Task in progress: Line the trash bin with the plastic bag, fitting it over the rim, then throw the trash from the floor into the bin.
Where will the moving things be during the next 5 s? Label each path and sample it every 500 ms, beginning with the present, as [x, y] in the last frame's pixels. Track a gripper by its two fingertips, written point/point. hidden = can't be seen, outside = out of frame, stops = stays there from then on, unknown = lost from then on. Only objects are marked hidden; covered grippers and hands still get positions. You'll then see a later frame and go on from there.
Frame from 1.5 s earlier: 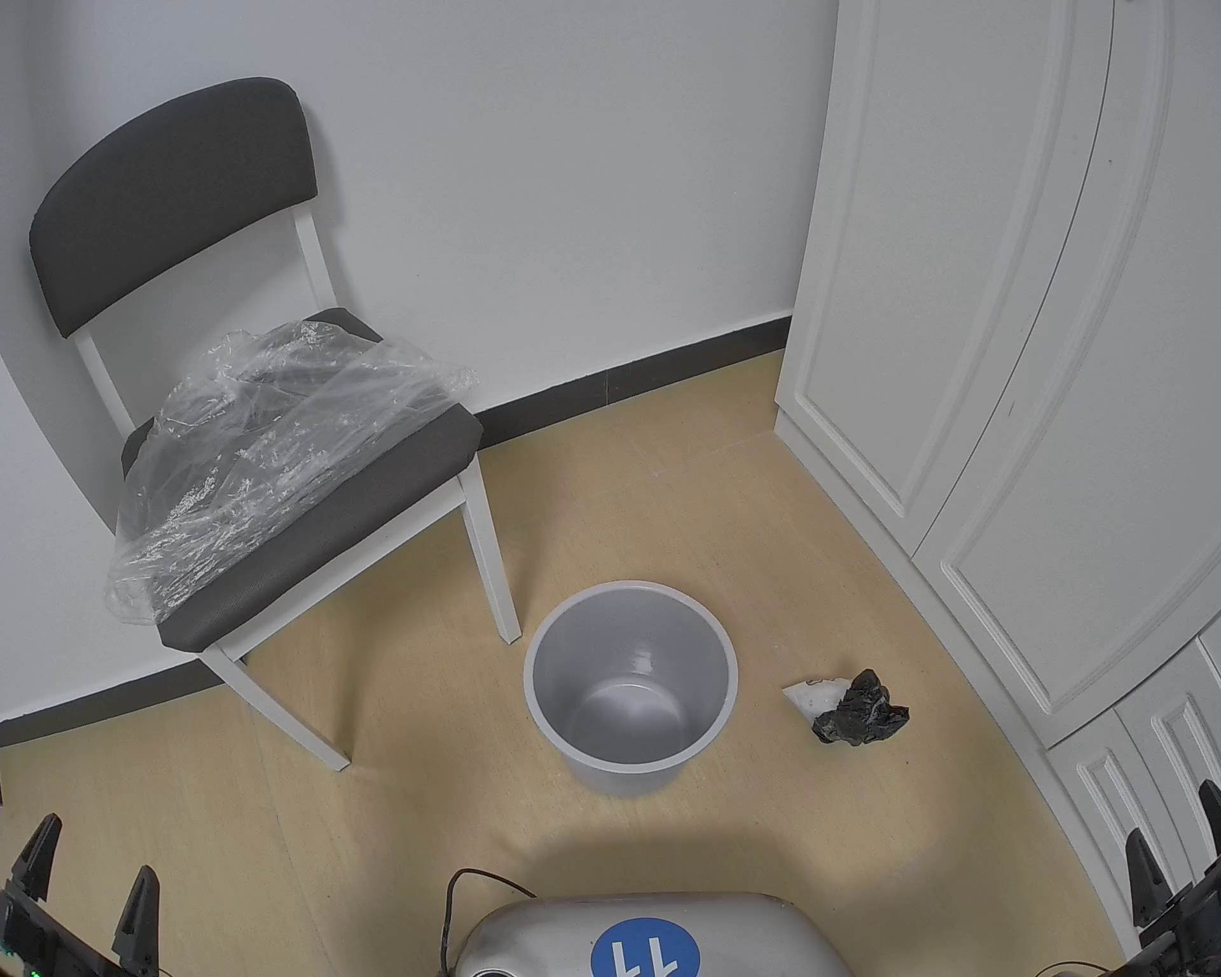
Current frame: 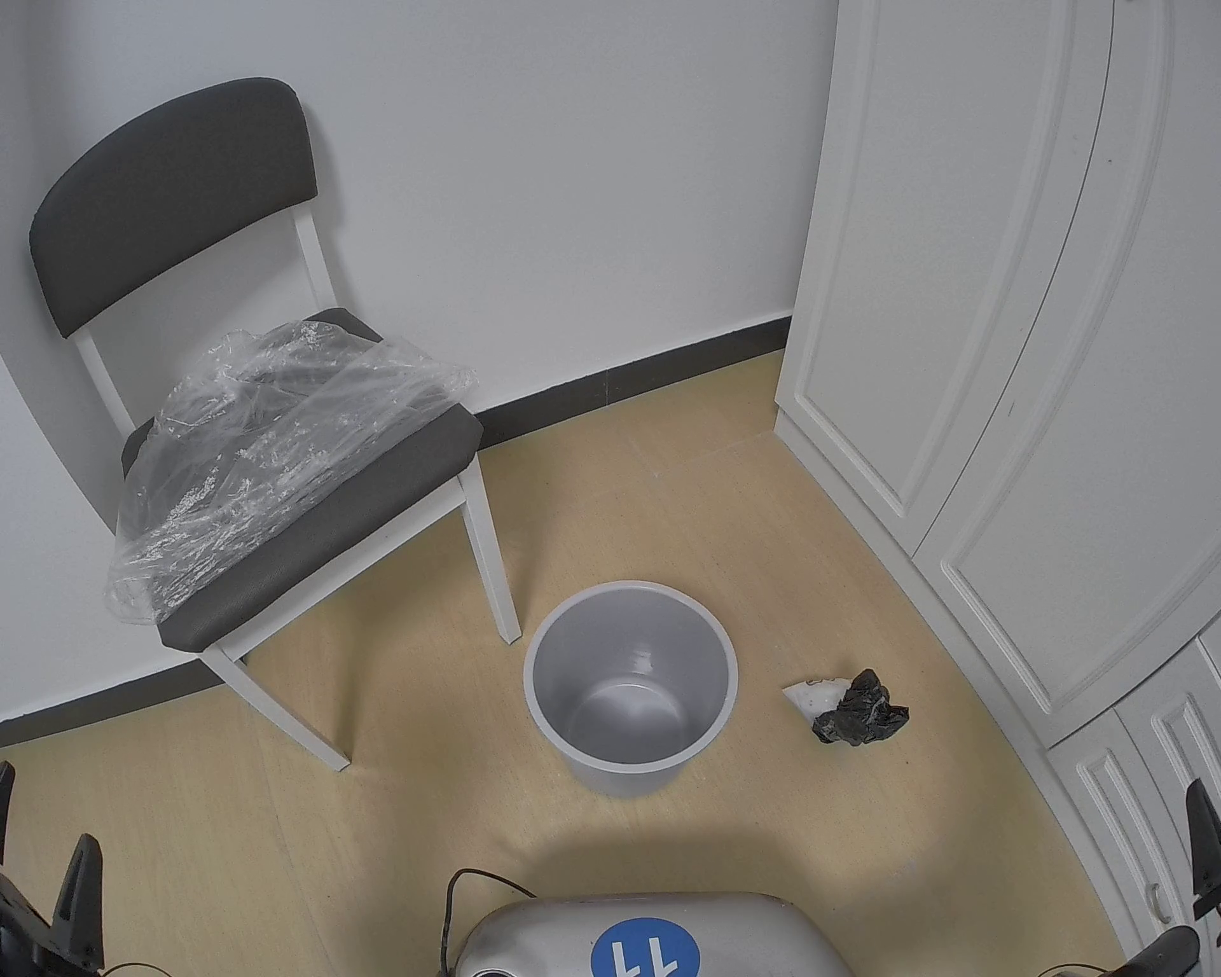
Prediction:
robot's left gripper: [10, 766]/[87, 834] [10, 687]/[101, 738] [13, 640]/[108, 694] [13, 640]/[103, 697] [23, 635]/[111, 693] [34, 601]/[118, 657] [46, 598]/[127, 651] [52, 590]/[130, 638] [57, 577]/[134, 621] [57, 555]/[132, 592] [72, 544]/[146, 579]
robot's right gripper: [1195, 783]/outside [1206, 548]/outside [1084, 443]/[1156, 477] [1041, 499]/[1108, 495] [1056, 497]/[1123, 486] [1057, 497]/[1119, 497] [1062, 479]/[1120, 491] [1067, 463]/[1123, 482] [1073, 447]/[1126, 473] [1077, 442]/[1130, 469] [1080, 434]/[1132, 464]

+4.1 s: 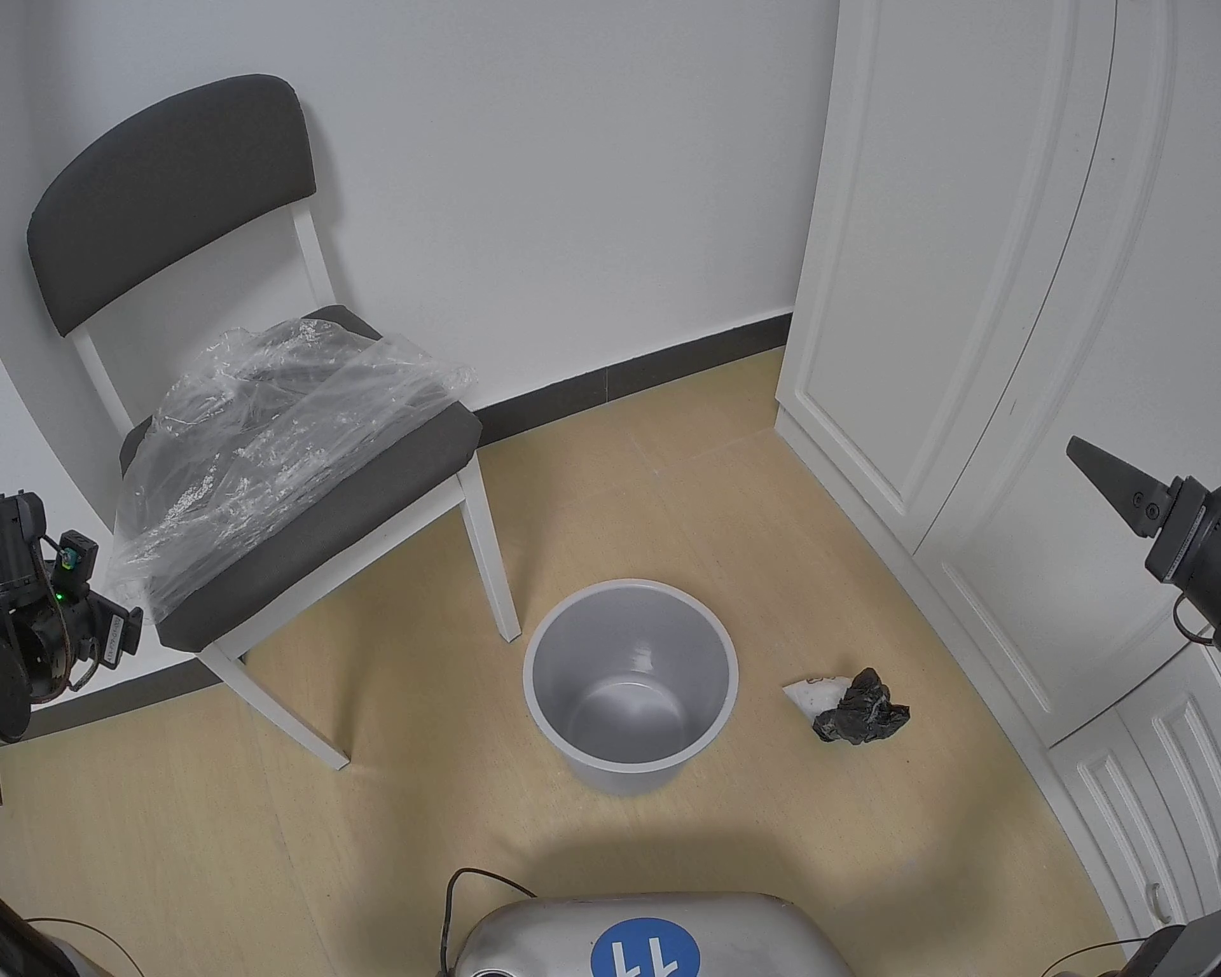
clear plastic bag: [273, 450] [273, 450] [273, 450] [273, 450] [273, 450] [270, 449] [284, 432] [339, 412] [407, 402] [492, 427] [544, 441]
robot's left gripper: [58, 571]/[134, 613] [57, 551]/[131, 586] [73, 542]/[147, 577] [63, 544]/[136, 578] [64, 547]/[135, 579] [103, 549]/[107, 551] [146, 493]/[151, 494] [222, 367]/[227, 368] [324, 253]/[330, 254] [391, 181]/[399, 181] [425, 151]/[433, 151]
robot's right gripper: [1075, 445]/[1128, 472] [1077, 441]/[1130, 469] [1080, 432]/[1132, 463] [1076, 436]/[1128, 466] [1060, 444]/[1116, 473] [1054, 439]/[1111, 468] [1042, 430]/[1101, 460] [975, 486]/[1046, 504] [880, 590]/[962, 590] [820, 644]/[907, 636] [854, 598]/[935, 603]

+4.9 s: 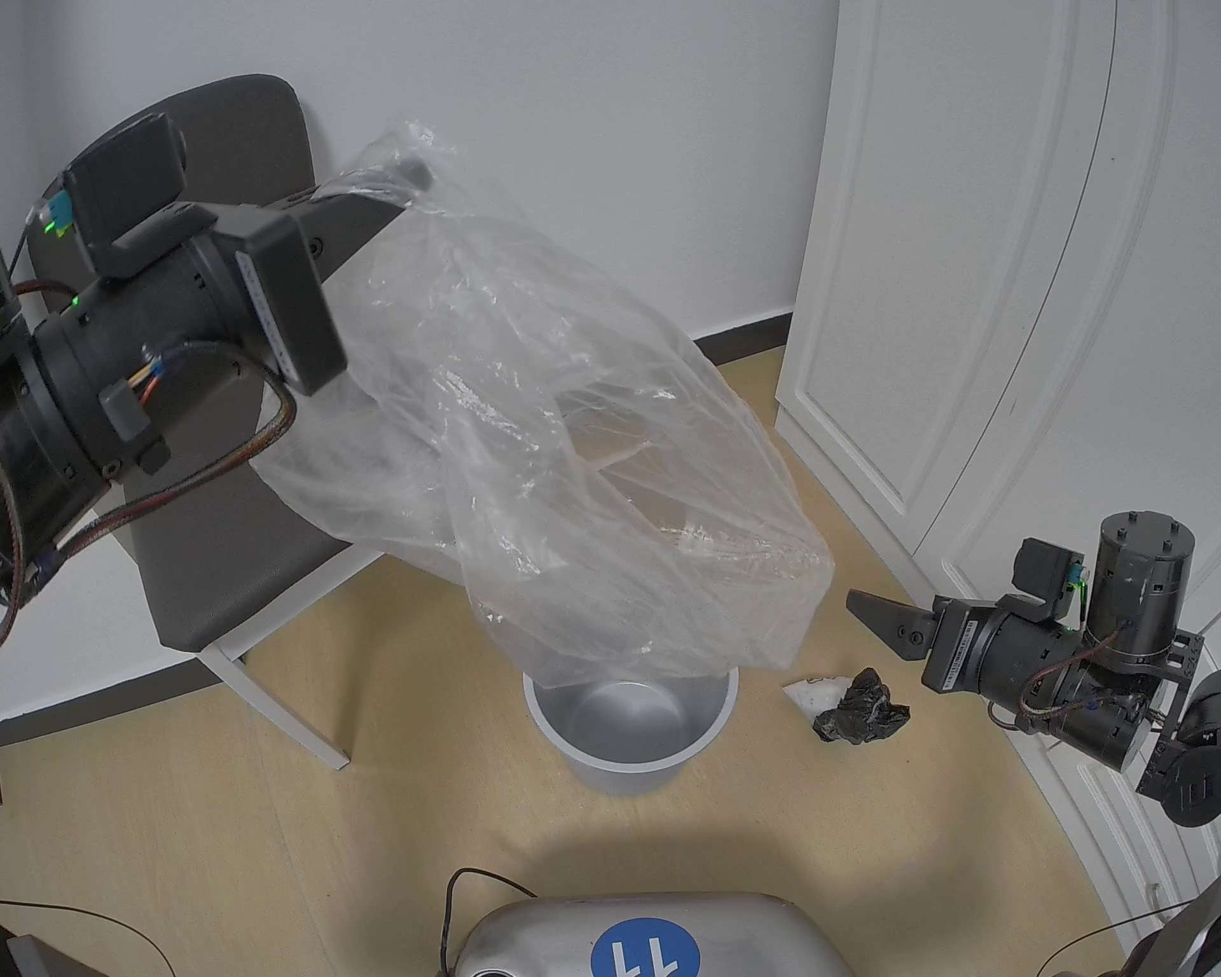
clear plastic bag: [536, 441] [574, 444] [592, 455] [528, 500] [551, 609] [567, 616] [578, 607] [589, 597] stops
robot's left gripper: [414, 170]/[423, 170] [497, 68]/[508, 67] [477, 162]/[489, 162] [337, 182]/[344, 181] [419, 371]/[428, 376] [467, 337]/[478, 341] [508, 366]/[519, 371] [481, 337]/[492, 341] [463, 321]/[473, 325] [461, 321]/[472, 324] [475, 336]/[486, 339]
robot's right gripper: [854, 596]/[936, 601] [837, 620]/[920, 621] [838, 597]/[918, 603] [811, 635]/[891, 634] [767, 676]/[852, 669] [747, 701]/[836, 686] [756, 694]/[845, 677] [787, 688]/[861, 673] [806, 690]/[874, 676] [803, 698]/[872, 684] [826, 668]/[829, 668]

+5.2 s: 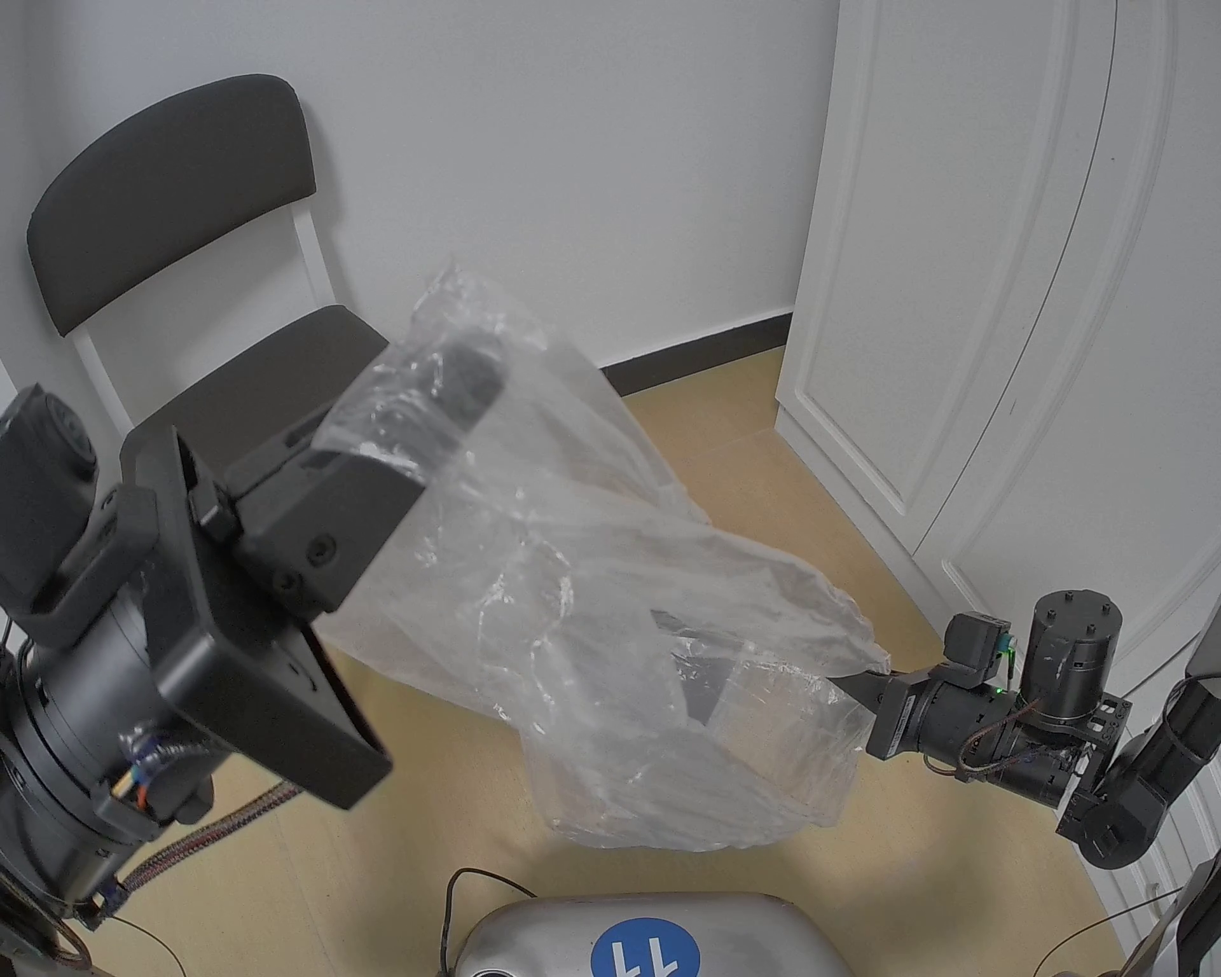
clear plastic bag: [586, 595] [609, 618] [651, 621] [684, 617] [676, 579] [660, 535] [658, 543] [676, 580] [694, 616] [702, 639] [694, 662]
robot's left gripper: [481, 348]/[492, 351] [483, 391]/[493, 396] [505, 482]/[514, 487] [428, 502]/[435, 506] [372, 484]/[379, 487] [338, 467]/[345, 470] [323, 462]/[329, 464] [370, 478]/[377, 481] [466, 492]/[474, 496] [583, 547]/[591, 551] [607, 564]/[614, 567]
robot's right gripper: [828, 667]/[832, 667] [859, 669]/[863, 668] [921, 545]/[925, 544] [952, 525]/[957, 524] [985, 512]/[989, 511] [995, 508]/[1000, 507] [996, 514]/[1001, 513] [972, 518]/[977, 516] [922, 546]/[927, 544] [808, 547]/[814, 546] [749, 587]/[754, 585]

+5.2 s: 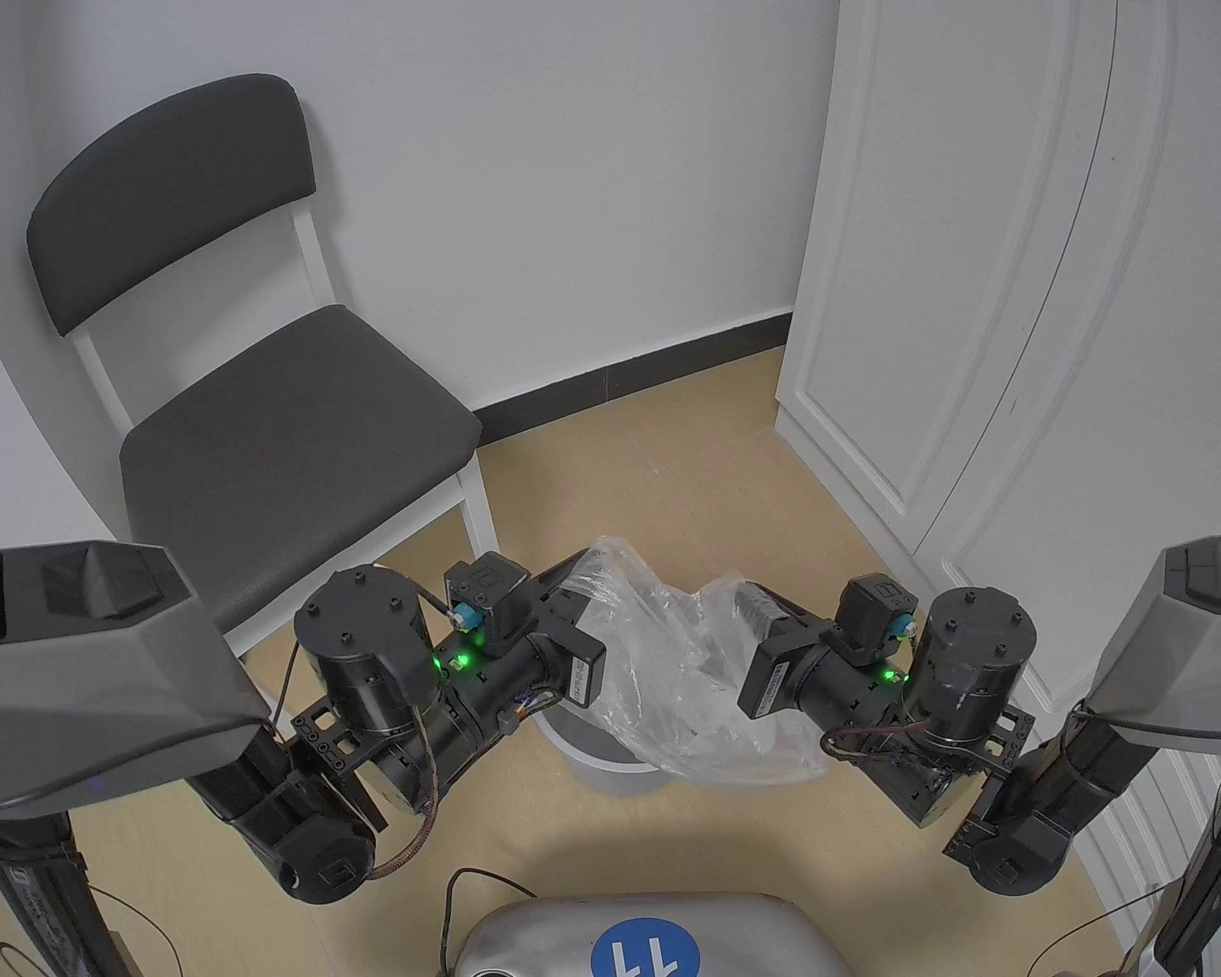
clear plastic bag: [691, 672] [683, 687] [677, 681] [685, 687] [651, 682] [643, 683] [642, 686] [650, 695] [665, 708] [675, 717] [677, 726]
robot's left gripper: [593, 557]/[599, 560] [592, 579]/[598, 582] [584, 571]/[590, 573] [589, 589]/[594, 590] [543, 591]/[548, 592] [509, 568]/[513, 568] [500, 604]/[504, 605] [479, 623]/[483, 624] [481, 663]/[485, 666] [473, 684]/[477, 687] [465, 699]/[469, 703]
robot's right gripper: [741, 591]/[746, 590] [728, 611]/[733, 610] [744, 604]/[749, 604] [750, 610]/[754, 610] [734, 603]/[738, 603] [712, 570]/[716, 571] [738, 598]/[742, 599] [818, 607]/[822, 607] [852, 651]/[856, 650] [869, 662]/[874, 659] [875, 683]/[879, 680]

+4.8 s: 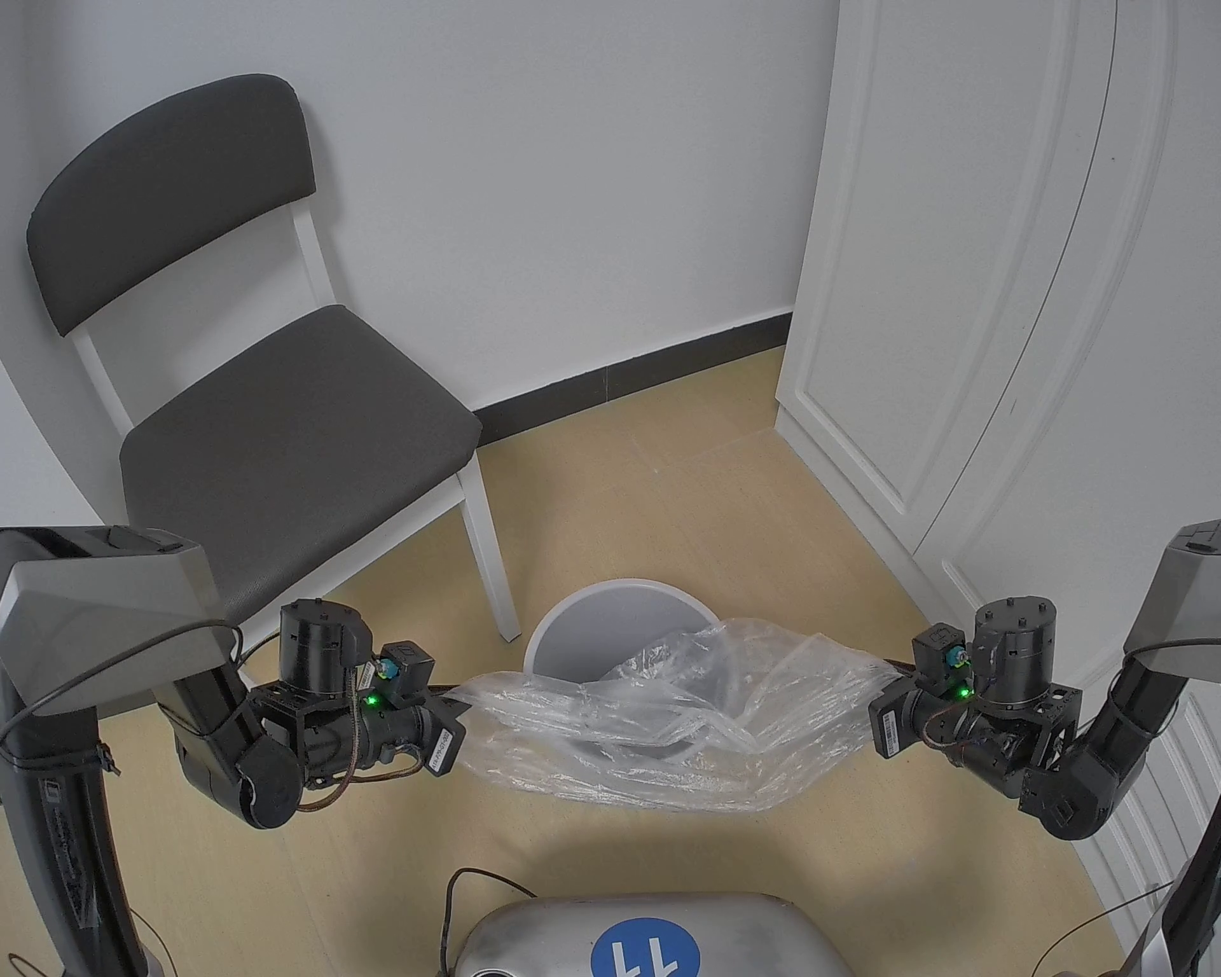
clear plastic bag: [677, 719] [675, 735] [653, 716] [637, 700] [645, 716] [648, 718] [647, 713] [648, 722] stops
robot's left gripper: [466, 693]/[470, 696] [471, 702]/[475, 705] [467, 656]/[471, 659] [472, 613]/[476, 615] [483, 650]/[487, 652] [467, 650]/[471, 652] [473, 632]/[478, 634] [469, 658]/[474, 660] [472, 655]/[476, 657] [470, 652]/[474, 655] [458, 654]/[462, 657]
robot's right gripper: [877, 669]/[881, 666] [870, 695]/[874, 693] [830, 668]/[834, 666] [795, 659]/[799, 657] [806, 686]/[810, 684] [829, 723]/[833, 720] [835, 742]/[839, 739] [827, 737]/[831, 735] [781, 776]/[845, 725] [822, 798]/[850, 740] [870, 786]/[887, 736]

